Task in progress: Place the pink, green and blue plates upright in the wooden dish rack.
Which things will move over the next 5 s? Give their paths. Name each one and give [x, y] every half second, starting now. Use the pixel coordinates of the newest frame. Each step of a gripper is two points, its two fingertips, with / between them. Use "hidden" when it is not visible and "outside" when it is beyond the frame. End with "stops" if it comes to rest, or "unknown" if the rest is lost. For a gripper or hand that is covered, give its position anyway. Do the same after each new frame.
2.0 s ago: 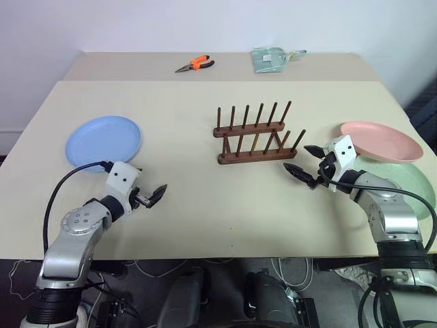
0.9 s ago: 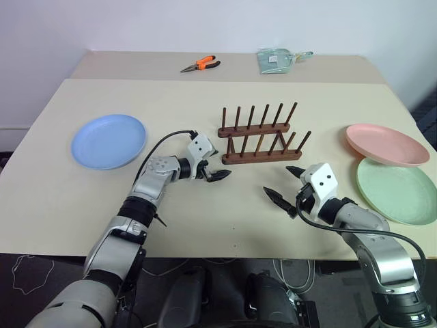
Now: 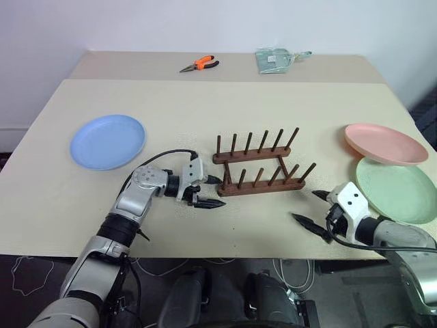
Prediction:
wooden dish rack: [259, 167] [257, 167] [255, 148] [255, 141] stops
pink plate: [386, 144] [384, 143] [380, 142] [382, 143] [384, 143] [382, 123] [308, 78] [301, 98] [312, 92] [306, 107] [299, 119]
left gripper: [223, 182]/[227, 204] [214, 208]/[214, 211] [225, 171]/[227, 173] [221, 171]/[223, 173] [242, 175]/[244, 177] [236, 176]/[237, 178] [227, 172]/[229, 174] [228, 173]/[230, 175] [228, 175]/[230, 177] [229, 176]/[231, 179] [233, 180]/[234, 182]
right gripper: [291, 213]/[311, 191] [295, 202]/[296, 199] [287, 178]/[290, 176] [312, 169]/[328, 154] [376, 146]/[382, 139] [376, 145]/[379, 141] [299, 95]/[304, 95] [295, 104]/[300, 105] [313, 101]/[319, 101] [336, 130]/[352, 126] [342, 176]/[363, 166]

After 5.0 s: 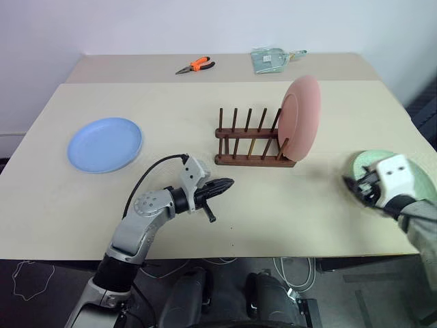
wooden dish rack: [255, 141] [258, 141] [259, 141] [252, 141] [251, 141] [251, 141] [251, 141] [251, 141] [247, 140] [244, 140] [242, 142]
pink plate: [299, 119] [303, 120] [305, 120] [296, 118] [296, 118] [295, 117] [296, 117] [296, 118] [292, 117] stops
green plate: [394, 184] [402, 160] [412, 26] [276, 75] [265, 105] [264, 116] [263, 116] [262, 117] [259, 118] [257, 120] [256, 120]
blue plate: [105, 145] [109, 143] [109, 143] [101, 146] [101, 146] [101, 146] [100, 146] [98, 144] [117, 135] [170, 115] [178, 102]
left gripper: [233, 180]/[234, 182] [233, 181]/[234, 183] [229, 180]/[231, 182] [225, 178]/[227, 180] [223, 181]/[225, 183] [210, 171]/[220, 179] [114, 158]/[152, 164] [31, 162]/[68, 157] [93, 148]/[96, 153] [133, 115]/[135, 120] [113, 92]/[123, 90]
right gripper: [342, 176]/[363, 166] [357, 167]/[373, 160] [379, 44]/[396, 43] [282, 55]/[289, 55] [266, 81]/[272, 82] [261, 77]/[279, 66] [235, 104]/[263, 70] [199, 151]/[212, 110] [195, 159]/[204, 124] [191, 159]/[192, 137] [185, 150]/[182, 145]

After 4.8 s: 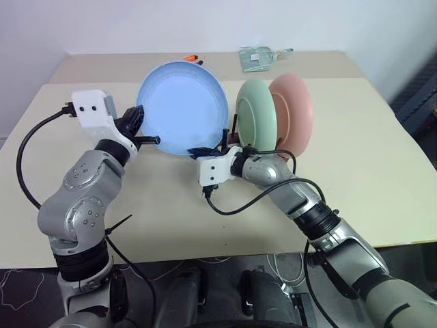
green plate: [257, 120] [254, 120] [252, 120] [255, 120] [264, 120] [271, 120] [273, 121] [271, 122] [271, 122] [265, 122] [261, 122]
blue plate: [182, 108] [171, 93] [200, 84] [218, 93] [218, 115] [223, 125] [225, 125] stops
left gripper: [141, 105]/[143, 109] [70, 74]/[92, 61] [136, 133]/[154, 137] [177, 170]/[194, 183] [179, 172]/[196, 185] [184, 173]/[201, 188] [196, 174]/[212, 189] [202, 177]/[217, 193] [202, 179]/[217, 196] [203, 180]/[218, 196] [171, 181]/[187, 195]
right gripper: [190, 155]/[187, 150] [178, 141]/[175, 136] [204, 113]/[207, 110] [221, 103]/[228, 101] [217, 111]/[230, 104] [239, 117]/[249, 106] [275, 143]/[279, 136] [285, 154]/[287, 151] [282, 153]/[284, 150] [280, 152]/[282, 149] [292, 160]/[294, 157]

